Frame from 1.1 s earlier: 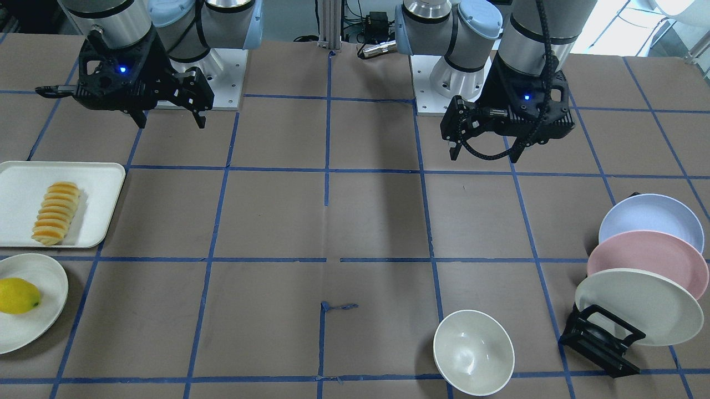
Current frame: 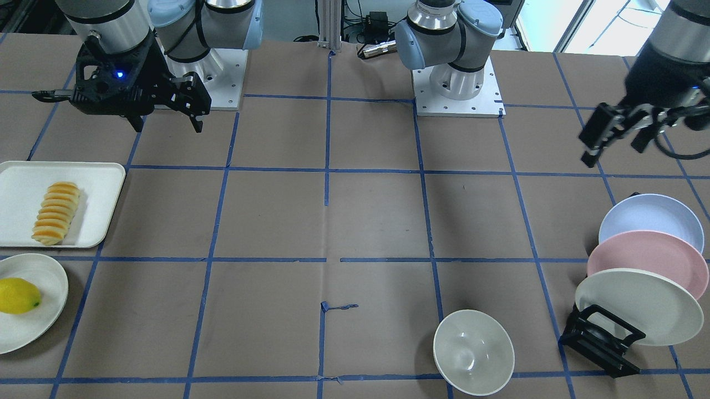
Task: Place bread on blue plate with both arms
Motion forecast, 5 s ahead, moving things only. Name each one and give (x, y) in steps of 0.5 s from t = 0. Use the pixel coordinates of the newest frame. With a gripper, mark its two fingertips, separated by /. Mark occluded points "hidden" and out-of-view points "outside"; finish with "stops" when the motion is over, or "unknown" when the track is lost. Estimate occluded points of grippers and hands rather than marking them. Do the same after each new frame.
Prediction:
sliced yellow bread loaf: (55, 213) (55, 213) (55, 213) (55, 213) (55, 213) (55, 213) (55, 213) (47, 209) (39, 206) (39, 201) (50, 196)
blue plate: (651, 231) (651, 231) (651, 231) (651, 231) (652, 230) (658, 228) (663, 226) (640, 195) (614, 163) (557, 165) (463, 203)
robot's left gripper: (632, 152)/(586, 165) outside/(697, 161) outside/(706, 191) (705, 184)/(684, 210) (691, 191)/(673, 218) (682, 204)/(678, 210) (693, 203)/(693, 203) outside (676, 124)/(676, 124) (606, 158)/(606, 158) (491, 211)/(491, 211)
robot's right gripper: (199, 129)/(145, 129) (155, 147)/(103, 142) (107, 160)/(59, 155) (79, 180)/(32, 177) (64, 199)/(19, 198) (74, 205)/(33, 204) (77, 208)/(37, 207) (80, 210)/(41, 209) (55, 210)/(44, 209) (46, 195)/(36, 195) (50, 183)/(43, 183)

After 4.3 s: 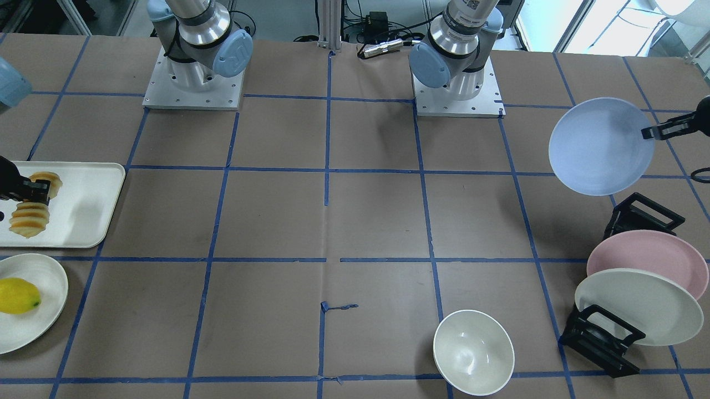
sliced yellow bread loaf: (34, 204) (45, 198) (55, 193) (82, 191) (157, 201) (233, 212) (282, 227) (320, 243) (327, 246) stops
blue plate: (601, 146) (507, 185) (413, 223) (341, 252) (336, 254) (331, 257) stops
robot's left gripper: (645, 134)/(645, 134) (546, 188)/(546, 188) (442, 229)/(442, 229) (378, 242)/(378, 242) (372, 243)/(372, 243) (395, 251)/(372, 255) (433, 210)/(390, 214) (492, 133)/(441, 137) (508, 131)/(454, 132) (507, 144)/(453, 139) (508, 138)/(455, 133)
robot's right gripper: (47, 203)/(37, 203) (47, 187)/(40, 187) (53, 180)/(46, 181) (88, 188)/(81, 189) (167, 198)/(160, 198) (242, 204)/(235, 204) (296, 221)/(290, 221) (322, 236)/(316, 236) (329, 239)/(324, 239) (348, 238)/(319, 238) (348, 233)/(306, 233)

